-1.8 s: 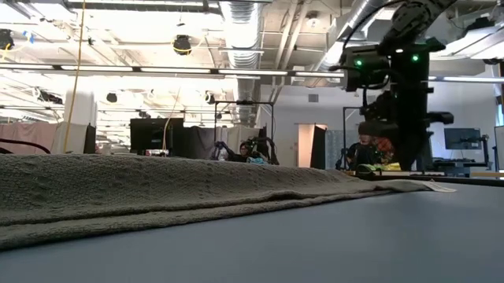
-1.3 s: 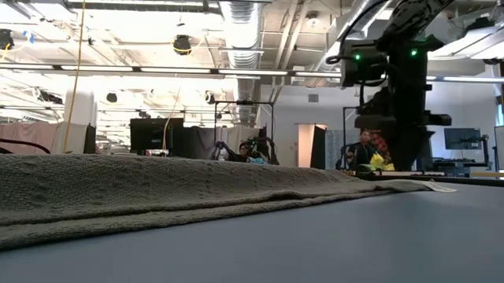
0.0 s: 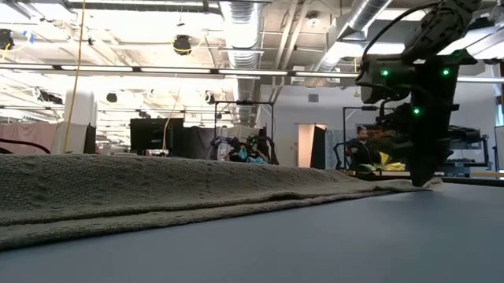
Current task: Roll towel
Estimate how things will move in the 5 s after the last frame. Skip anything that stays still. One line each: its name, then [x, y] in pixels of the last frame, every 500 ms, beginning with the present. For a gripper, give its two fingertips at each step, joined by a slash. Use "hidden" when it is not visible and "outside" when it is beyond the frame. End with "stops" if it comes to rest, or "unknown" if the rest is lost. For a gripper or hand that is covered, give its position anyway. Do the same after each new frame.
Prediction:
grey-brown towel: [157, 193] [159, 193] [169, 198] [175, 194] [170, 195] [165, 196] [165, 196] [165, 196] [165, 196] [162, 200] [162, 200]
right gripper: [417, 186]/[421, 186] [383, 132]/[387, 131] [397, 123]/[401, 123] [388, 130]/[392, 130] [397, 154]/[402, 153] [402, 171]/[409, 171] [393, 168]/[408, 167] [392, 176]/[407, 176] [395, 172]/[399, 172] [382, 171]/[386, 170] [384, 171]/[393, 170]

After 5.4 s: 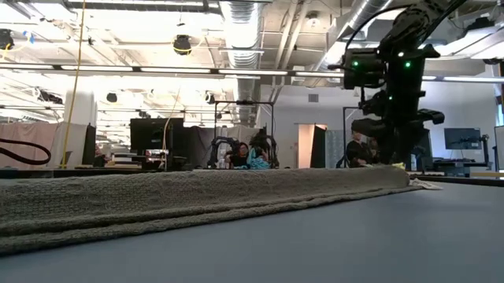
grey-brown towel: [162, 200] [162, 200] [162, 200] [161, 200] [162, 201] [163, 202] [164, 202] [164, 201] [174, 197] [198, 187] [205, 184]
left gripper: outside outside outside outside outside outside outside outside [80, 173]/[88, 172] [123, 176]/[131, 175] [161, 111]/[166, 108]
right gripper: [384, 164]/[401, 164] [392, 163]/[406, 162] [399, 184]/[417, 183] [395, 185]/[402, 185] [403, 183]/[410, 182] [412, 180]/[417, 180] [415, 178]/[425, 177] [394, 169]/[408, 167] [360, 162]/[367, 162] [338, 175]/[344, 175] [326, 140]/[335, 142]

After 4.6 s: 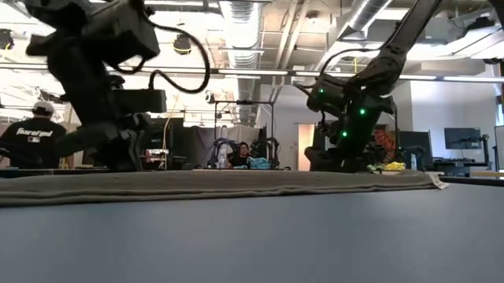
grey-brown towel: [203, 185] [205, 184] [205, 184] [205, 184] [205, 184] [207, 184] [210, 185] [213, 186] stops
left gripper: [131, 176]/[140, 175] [160, 118]/[165, 115] [154, 156]/[161, 153] [160, 174]/[166, 170] [184, 110]/[189, 106] [199, 138]/[205, 135] [215, 166]/[220, 164] [224, 180]/[229, 179] [212, 178]/[217, 177] [189, 172]/[195, 170] [124, 184]/[133, 182]
right gripper: [334, 178]/[339, 178] [321, 139]/[329, 142] [290, 143]/[298, 150] [255, 181]/[259, 186] [260, 186]/[264, 191] [255, 186]/[261, 191] [250, 186]/[258, 192] [247, 187]/[257, 192] [245, 167]/[253, 172] [243, 133]/[248, 139] [277, 159]/[280, 163]

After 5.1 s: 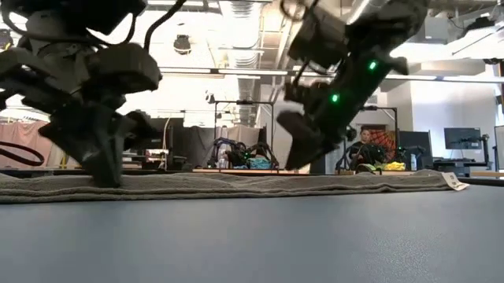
grey-brown towel: [214, 186] [211, 186] [209, 186] [209, 186] [209, 186] [209, 186] [232, 187] [237, 188] [236, 188] [181, 189] [181, 189]
left gripper: [109, 187]/[119, 186] [57, 193]/[69, 192] [109, 119]/[116, 117] [128, 161]/[134, 158] [129, 180]/[136, 178] [125, 181]/[133, 178] [114, 170]/[120, 167] [90, 174]/[98, 172] [65, 182]/[74, 181] [0, 167]/[6, 164] [54, 139]/[62, 136]
right gripper: [285, 167]/[289, 171] [297, 177]/[302, 179] [293, 169]/[298, 172] [289, 156]/[296, 161] [297, 160]/[302, 163] [300, 180]/[307, 183] [299, 147]/[306, 153] [331, 154]/[337, 158] [370, 174]/[376, 176] [332, 175]/[338, 177] [350, 165]/[356, 167]

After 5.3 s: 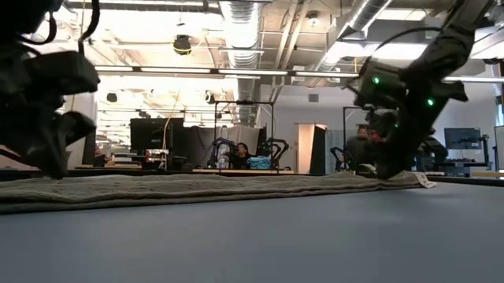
grey-brown towel: [181, 189] [170, 190] [170, 190] [170, 190] [169, 191] [167, 192] [161, 195] [161, 195] [161, 197] [157, 202] [149, 205]
left gripper: [57, 178]/[65, 176] [0, 179]/[9, 177] [3, 141]/[13, 138] [33, 181]/[43, 179] [27, 191]/[38, 189] [50, 160]/[58, 156] [52, 160]/[61, 156] [52, 158]/[61, 153] [54, 173]/[63, 169] [63, 194]/[73, 189] [72, 182]/[81, 175]
right gripper: [377, 178]/[383, 179] [367, 180]/[374, 182] [348, 167]/[354, 170] [294, 129]/[298, 133] [247, 168]/[252, 174] [262, 185]/[269, 188] [295, 166]/[299, 169] [161, 174]/[167, 181] [111, 186]/[120, 194] [183, 180]/[194, 187] [230, 135]/[238, 146]

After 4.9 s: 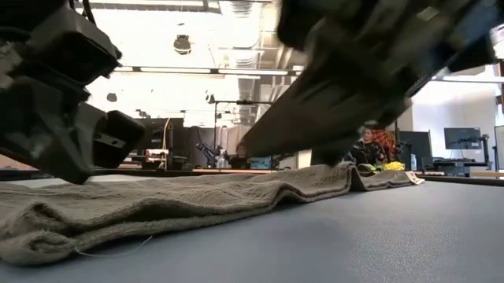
grey-brown towel: [150, 205] [146, 206] [143, 206] [143, 206] [143, 206] [132, 210] [126, 212] [126, 212] [142, 221] [129, 206] [122, 197]
left gripper: [80, 184]/[90, 177] [40, 173]/[45, 167] [0, 161]/[0, 157] [0, 185]/[9, 182] [8, 200]/[20, 197] [0, 200]/[0, 197] outside [0, 197]/[0, 193] [0, 202]/[0, 199] [0, 159]/[0, 156] [0, 119]/[0, 116]
right gripper: [239, 146]/[247, 156] [198, 88]/[206, 102] [157, 31]/[165, 48] [243, 125]/[249, 132] [333, 153]/[339, 156] [353, 178]/[360, 179] [310, 175]/[317, 177] [312, 153]/[317, 156] [310, 180]/[317, 182] [291, 140]/[297, 142] [266, 99]/[271, 103]

